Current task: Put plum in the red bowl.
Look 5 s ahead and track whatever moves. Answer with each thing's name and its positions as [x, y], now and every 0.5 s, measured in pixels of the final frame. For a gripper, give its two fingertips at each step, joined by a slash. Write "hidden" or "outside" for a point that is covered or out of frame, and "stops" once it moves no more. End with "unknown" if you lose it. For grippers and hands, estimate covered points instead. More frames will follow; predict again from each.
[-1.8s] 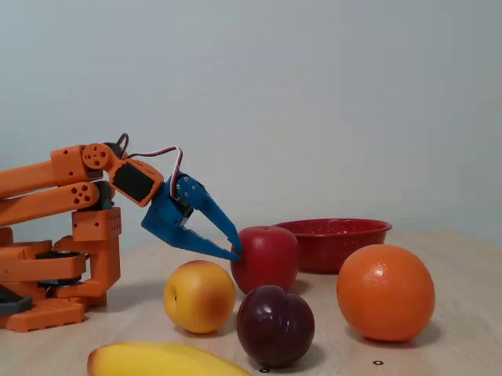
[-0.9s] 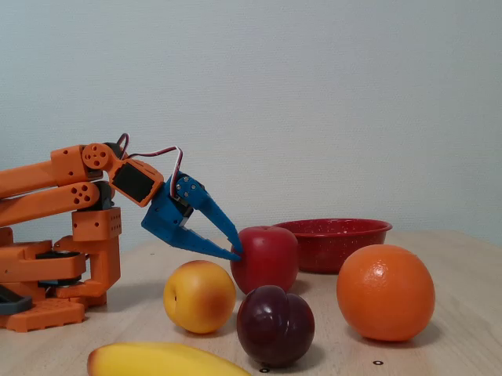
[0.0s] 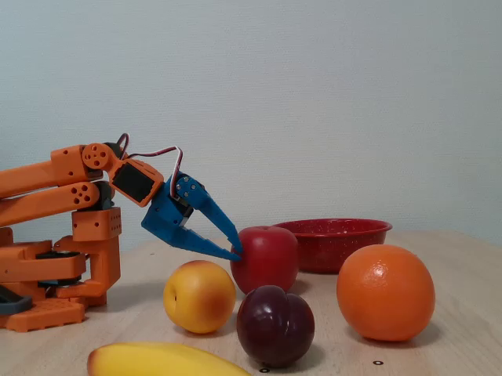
gripper: [230, 293]/[230, 293] [230, 293]/[230, 293] [230, 293]/[230, 293] [216, 297]/[216, 297] [207, 253]/[207, 253] [210, 212]/[210, 212] [233, 189]/[233, 189] [253, 209]/[253, 209] [252, 244]/[252, 244] [221, 272]/[289, 272] [203, 287]/[302, 290]

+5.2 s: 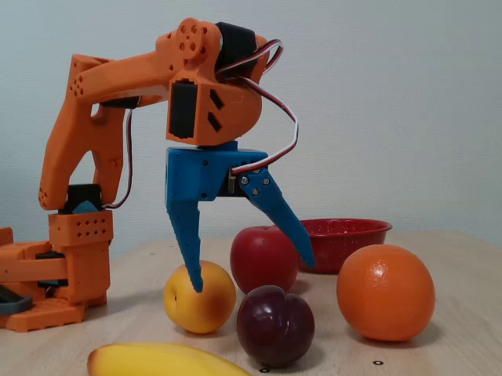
dark purple plum: [275, 327] [275, 327] [275, 327] [273, 327] [273, 327] [276, 327] [273, 325] [269, 301] [262, 246] [275, 156] [299, 121]
gripper: [199, 284]/[299, 286] [193, 296]/[293, 300] [193, 308]/[293, 312] [201, 316]/[302, 318] [202, 327]/[304, 329] [207, 329]/[307, 330] [219, 338]/[317, 338] [236, 349]/[307, 346] [227, 276]/[299, 271] [247, 186]/[312, 173] [290, 147]/[326, 129]

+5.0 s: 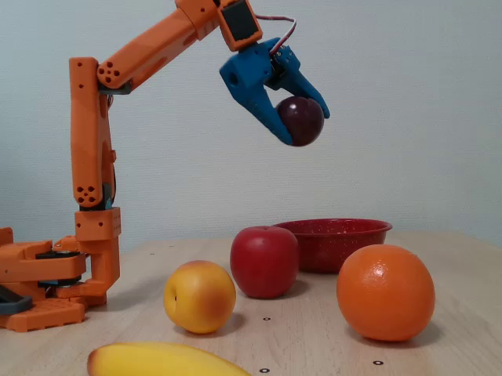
dark purple plum: [299, 121] [300, 143] [308, 215] [315, 226] [322, 237] [330, 240] [329, 242] [327, 244] [329, 244] [332, 244] [334, 244]
gripper: [290, 147]/[326, 129] [294, 166]/[318, 146] [300, 235]/[322, 221] [312, 256]/[328, 241] [312, 254]/[330, 235] [310, 212]/[324, 193] [297, 173]/[305, 161] [281, 145]/[281, 145] [255, 128]/[255, 128] [205, 136]/[205, 136] [247, 204]/[247, 204]

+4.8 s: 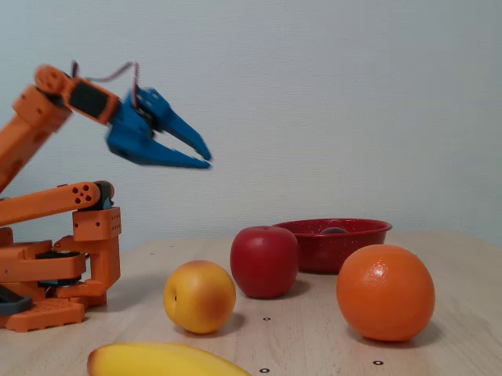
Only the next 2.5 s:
gripper: [212, 177]/[212, 177] [272, 210]/[272, 210] [248, 270]/[248, 270] [230, 291]/[230, 291] stops

